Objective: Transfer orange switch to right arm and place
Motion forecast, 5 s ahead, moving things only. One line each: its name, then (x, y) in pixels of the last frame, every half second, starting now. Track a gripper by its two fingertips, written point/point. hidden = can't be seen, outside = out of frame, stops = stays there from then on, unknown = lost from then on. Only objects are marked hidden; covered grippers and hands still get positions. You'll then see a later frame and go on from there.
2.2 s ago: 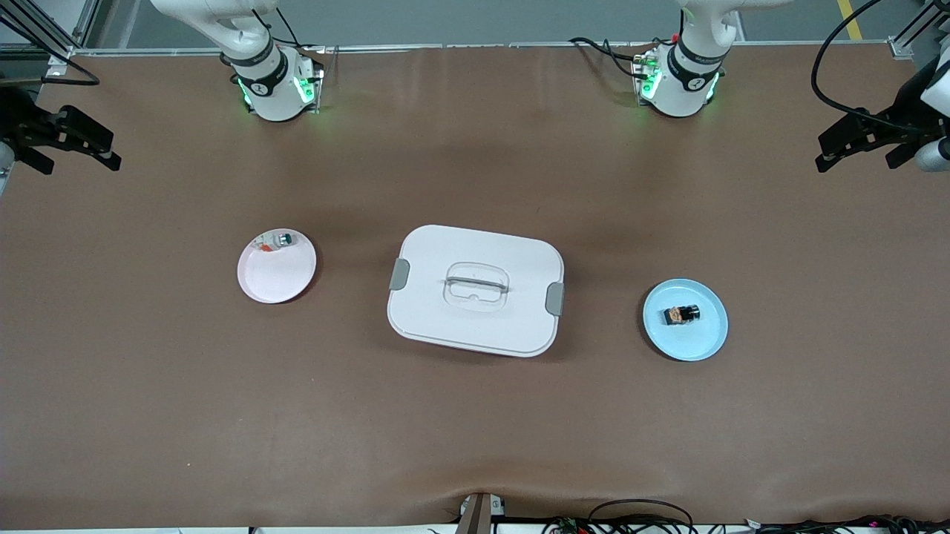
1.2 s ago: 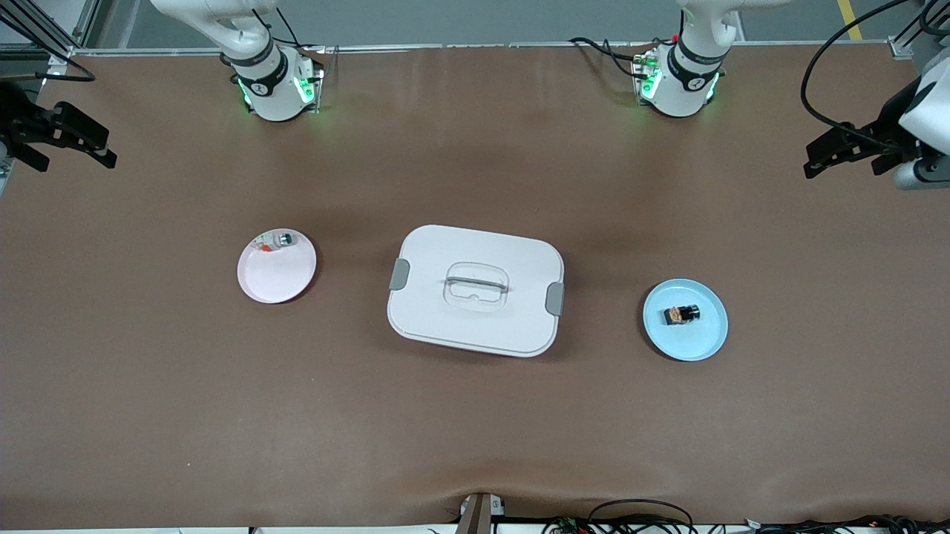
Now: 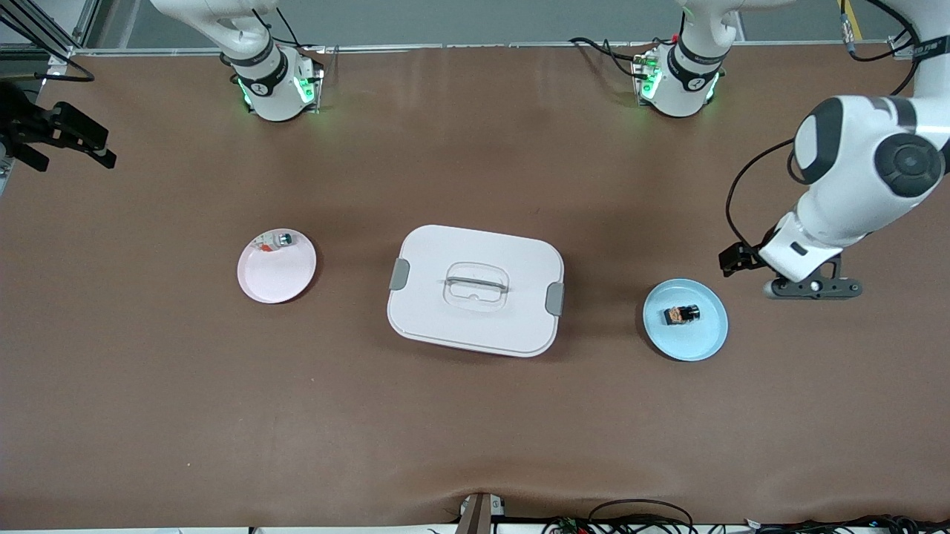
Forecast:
robot's left gripper: (727, 273)/(776, 274) (703, 291)/(750, 290) (685, 302)/(727, 301) (674, 311)/(714, 308) (669, 315)/(707, 313) (665, 314)/(703, 312) (665, 316)/(703, 314) (665, 317)/(702, 314) (665, 319)/(695, 315) (668, 321)/(696, 317) (671, 310)/(702, 307)

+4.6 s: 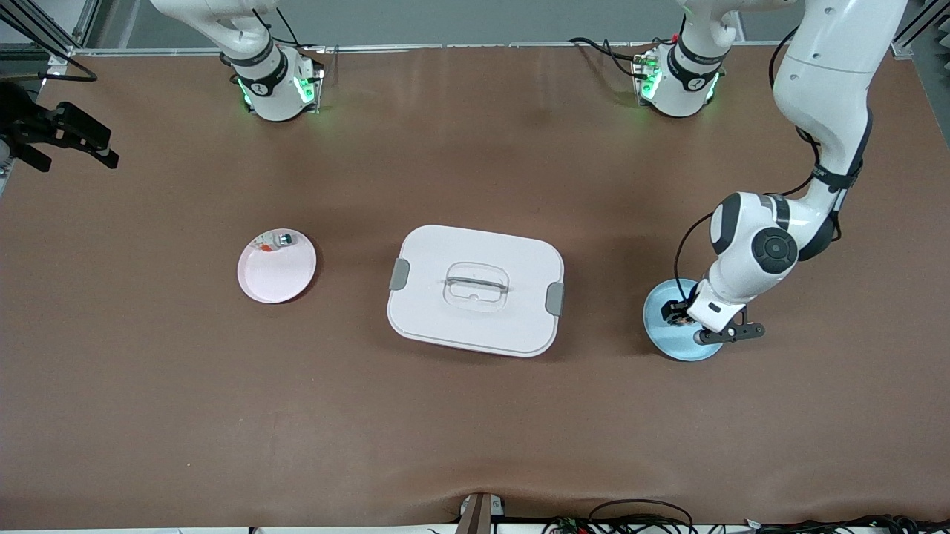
orange and black switch: (680, 314) (665, 300) (640, 284) (563, 257) (486, 230) (435, 222) (409, 216) (403, 209) stops
robot's left gripper: (670, 320)/(698, 317) (670, 306)/(702, 303) (639, 290)/(670, 281) (568, 272)/(592, 248) (479, 241)/(496, 209) (425, 232)/(437, 198) (403, 229)/(415, 196) (397, 223)/(409, 189) stops
robot's right gripper: (51, 166)/(114, 163) (51, 166)/(114, 163) (52, 166)/(114, 163) (53, 170)/(118, 166) (45, 170)/(111, 166) (87, 176)/(144, 169) (236, 191)/(272, 180) (336, 206)/(367, 195) (362, 212)/(392, 202) (380, 207)/(411, 197) (394, 204)/(420, 195)

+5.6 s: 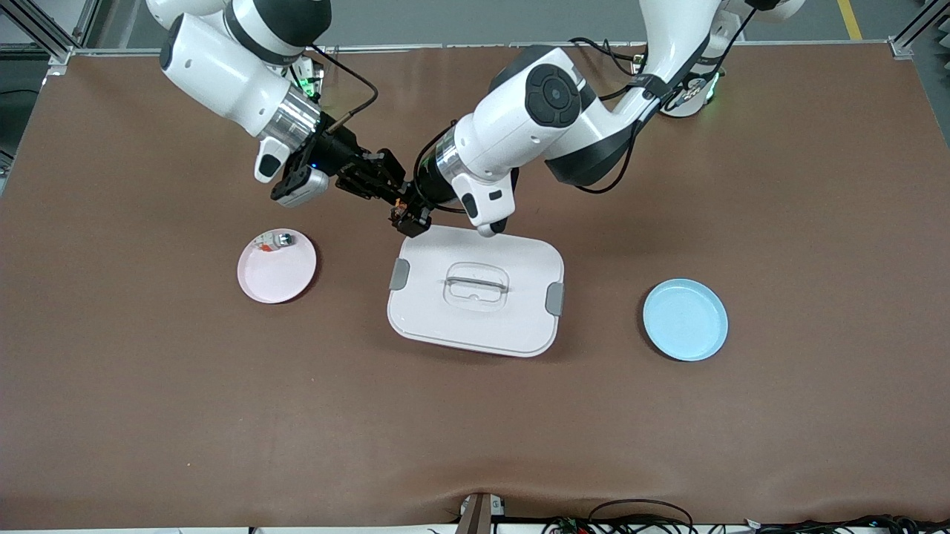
orange and black switch: (401, 206) (401, 206) (401, 206) (397, 210) (390, 215) (382, 221) (349, 221) (317, 228) (291, 241) (286, 250) (281, 261)
robot's left gripper: (396, 225)/(408, 191) (397, 225)/(408, 192) (397, 226)/(409, 192) (396, 229)/(411, 185) (422, 233)/(439, 188) (500, 241)/(528, 201) (613, 249)/(661, 222) (715, 230)/(773, 211) (746, 209)/(809, 196) (768, 204)/(831, 197) (770, 199)/(833, 193)
robot's right gripper: (405, 205)/(416, 201) (405, 205)/(416, 201) (405, 206)/(417, 202) (406, 210)/(418, 206) (406, 211)/(418, 205) (376, 217)/(389, 207) (335, 219)/(347, 206) (303, 229)/(312, 215) (276, 246)/(282, 232) (270, 254)/(274, 241) (268, 267)/(271, 254)

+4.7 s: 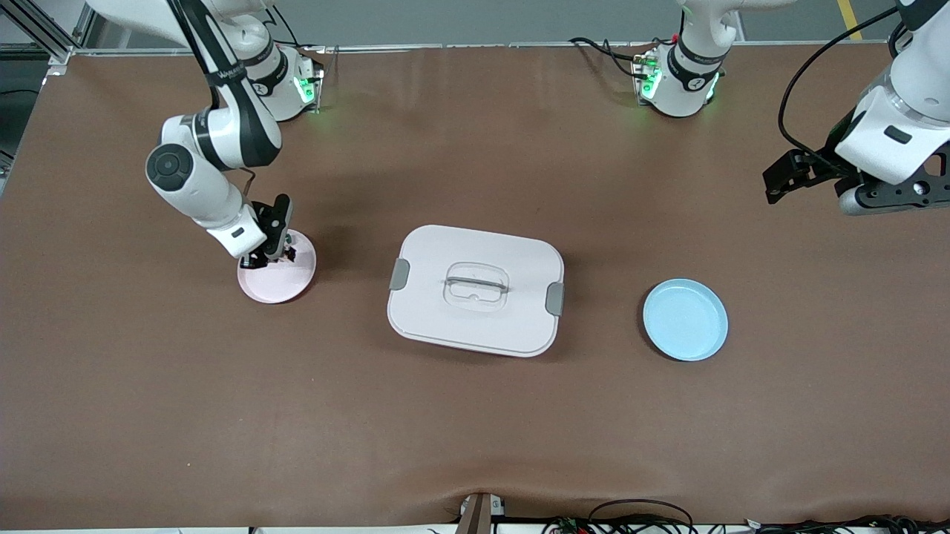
orange and black switch: (283, 254) (281, 264) (281, 270) stops
robot's right gripper: (271, 260)/(275, 247) (269, 270)/(272, 258) (274, 277)/(276, 264) (272, 285)/(276, 265) (268, 292)/(275, 257) (253, 271)/(268, 235) (214, 262)/(244, 230) (148, 238)/(195, 216) (85, 218)/(139, 207) (48, 193)/(107, 196) (35, 191)/(96, 194)

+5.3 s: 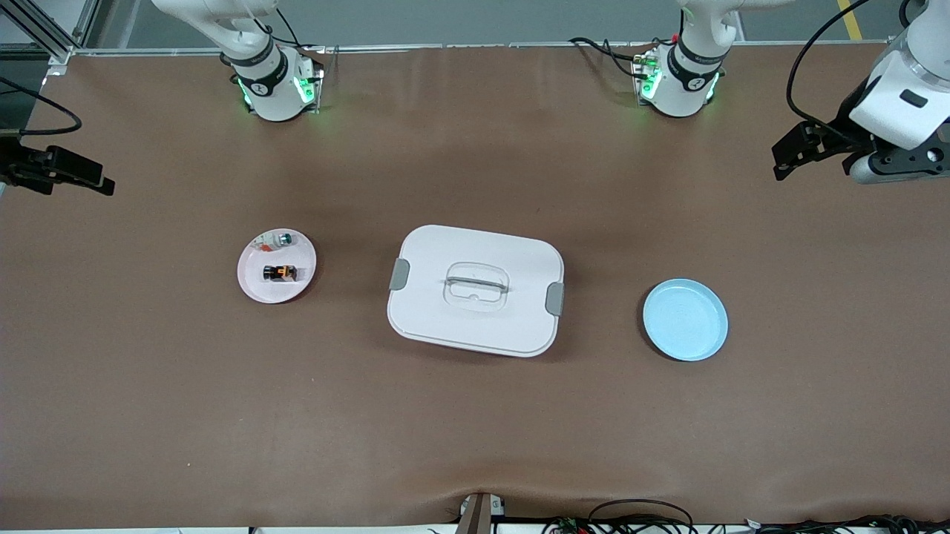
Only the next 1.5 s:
robot's right gripper: (54, 188)/(110, 189) (49, 182)/(107, 183) (55, 173)/(111, 174) (54, 167)/(109, 169)

